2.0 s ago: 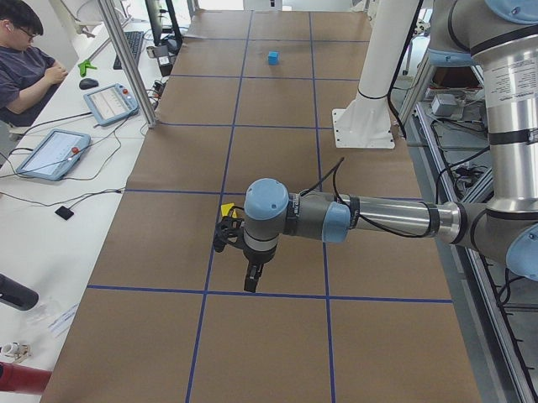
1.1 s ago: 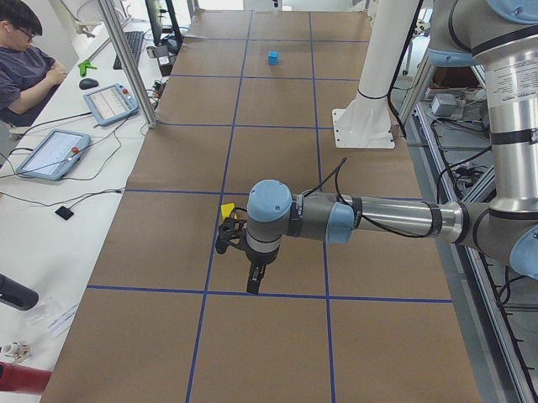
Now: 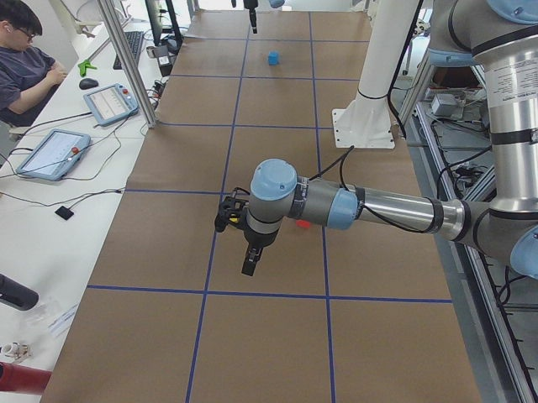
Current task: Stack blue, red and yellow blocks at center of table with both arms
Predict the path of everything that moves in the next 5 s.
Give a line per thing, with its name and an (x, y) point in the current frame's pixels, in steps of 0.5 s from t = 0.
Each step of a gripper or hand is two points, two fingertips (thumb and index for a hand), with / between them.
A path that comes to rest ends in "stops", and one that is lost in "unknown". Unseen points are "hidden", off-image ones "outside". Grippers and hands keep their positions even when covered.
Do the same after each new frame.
blue block: (273, 58) (273, 58) (273, 58) (271, 57) (264, 56) (257, 54) (248, 72) (245, 94) (249, 111) (251, 119) (253, 123)
robot's left gripper: (248, 272)/(259, 244) (247, 268)/(258, 241) (247, 267)/(257, 240) (246, 266)/(257, 238) (245, 262)/(257, 234) stops
robot's right gripper: (256, 35)/(255, 28) (264, 50)/(262, 42) (270, 58)/(268, 50) (273, 61)/(271, 53) (274, 62)/(273, 57) (265, 56)/(264, 52) (246, 73)/(245, 67) (244, 106)/(245, 100) (248, 118)/(248, 112) (251, 125)/(251, 118) (252, 126)/(252, 119)

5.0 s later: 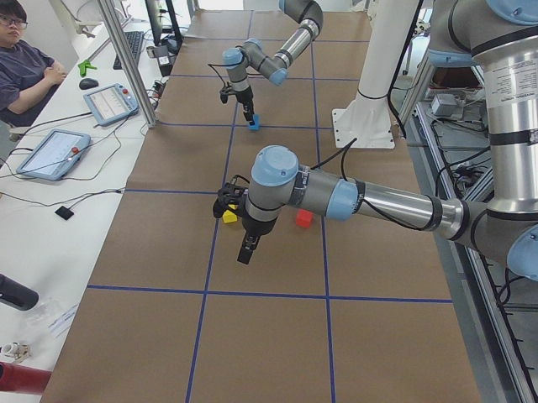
robot's left gripper: (244, 260)/(256, 233) (242, 258)/(254, 231) (249, 225)/(251, 199) (268, 208)/(265, 185) (286, 205)/(281, 186) (295, 206)/(296, 188) (296, 211)/(301, 194) (296, 218)/(301, 201) (295, 224)/(300, 206) (296, 225)/(301, 208) (298, 227)/(303, 211)
robot's right gripper: (252, 126)/(252, 119) (245, 118)/(246, 107) (234, 77)/(235, 69) (239, 51)/(237, 43) (243, 49)/(241, 40) stops

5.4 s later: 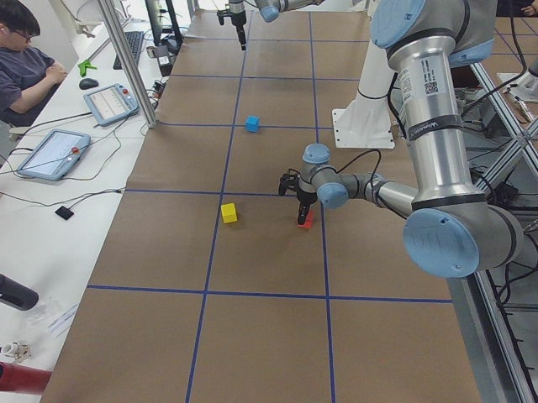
red block: (305, 219) (304, 184) (288, 141) (273, 118) (265, 112) (257, 110) (250, 112) stops
robot's left gripper: (300, 224)/(303, 214) (305, 195)/(307, 185) (282, 142)/(283, 134) (268, 116)/(269, 110) (260, 115)/(262, 108) (253, 116)/(256, 109) (247, 118)/(250, 111) (244, 120)/(247, 113) (244, 120)/(247, 113) (246, 119)/(249, 112) (248, 119)/(251, 112)

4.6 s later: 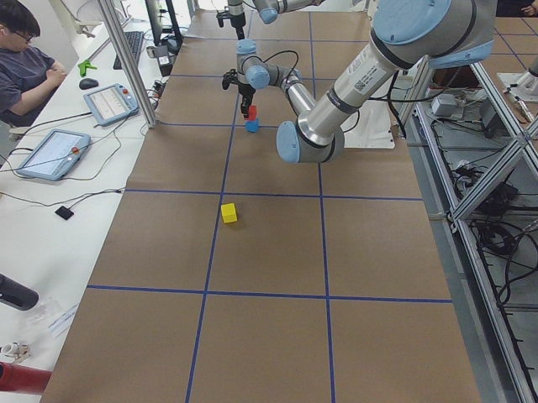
human hand on the left: (61, 71)/(66, 76) (61, 71)/(66, 76) (61, 71)/(66, 76) (61, 71)/(66, 76) (61, 71)/(66, 76) (61, 71)/(66, 76) (61, 70)/(66, 75) (59, 70)/(65, 75) (51, 69)/(59, 77) stops
human hand on the right: (55, 72)/(52, 82) (55, 72)/(52, 82) (55, 72)/(52, 82) (55, 72)/(52, 82) (55, 72)/(52, 82) (55, 72)/(52, 82) (55, 72)/(52, 82) (54, 74)/(52, 84) (48, 82)/(54, 91) (45, 84)/(50, 94) (42, 86)/(45, 97)
robot's left gripper: (246, 119)/(249, 112) (248, 119)/(251, 112) (248, 120)/(251, 110) (247, 111)/(251, 98) (255, 128)/(258, 113) (245, 168)/(244, 152) (236, 195)/(233, 178) (226, 207)/(224, 190) (222, 215)/(220, 198) stops

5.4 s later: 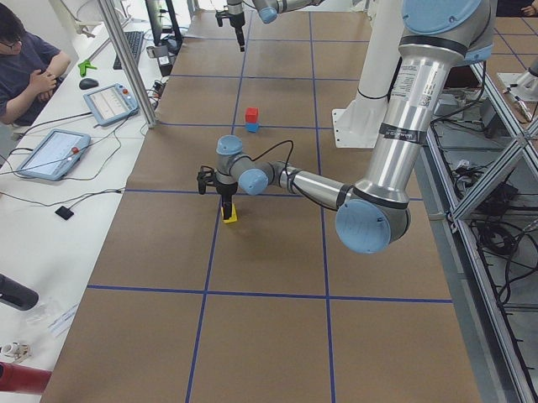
yellow block: (229, 213) (229, 213) (234, 175) (240, 133) (245, 92) (248, 99) (250, 103) stops
human hand on the left: (49, 73)/(55, 79) (43, 73)/(49, 80) (43, 73)/(50, 81) (44, 73)/(51, 81) (45, 73)/(52, 81) (41, 72)/(47, 78) (39, 71)/(44, 77) stops
robot's left gripper: (226, 219)/(225, 202) (227, 220)/(226, 205) (236, 198)/(235, 188) (239, 136)/(239, 127) (243, 94)/(244, 86) (246, 101)/(248, 95) (247, 106)/(249, 100) (248, 109)/(251, 102) (249, 109)/(251, 102) (248, 108)/(252, 96) (250, 121)/(254, 108)

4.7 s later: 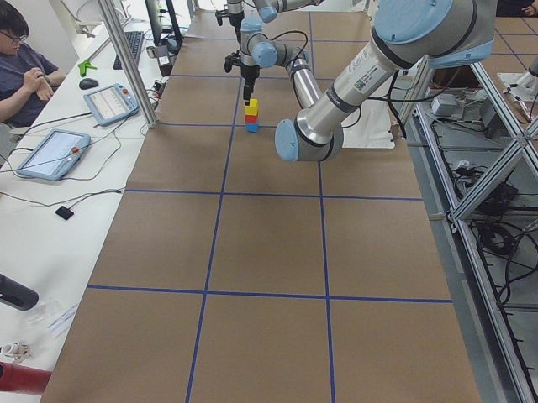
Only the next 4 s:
robot's left gripper: (247, 107)/(251, 95) (253, 146)/(258, 132) (238, 216)/(248, 197) (228, 291)/(246, 266) (228, 308)/(242, 280) (232, 292)/(242, 263) (236, 288)/(245, 260) stops
robot's right gripper: (242, 52)/(240, 43) (239, 42)/(237, 35) (239, 37)/(237, 28) (240, 26)/(241, 18) (249, 17)/(248, 11) stops

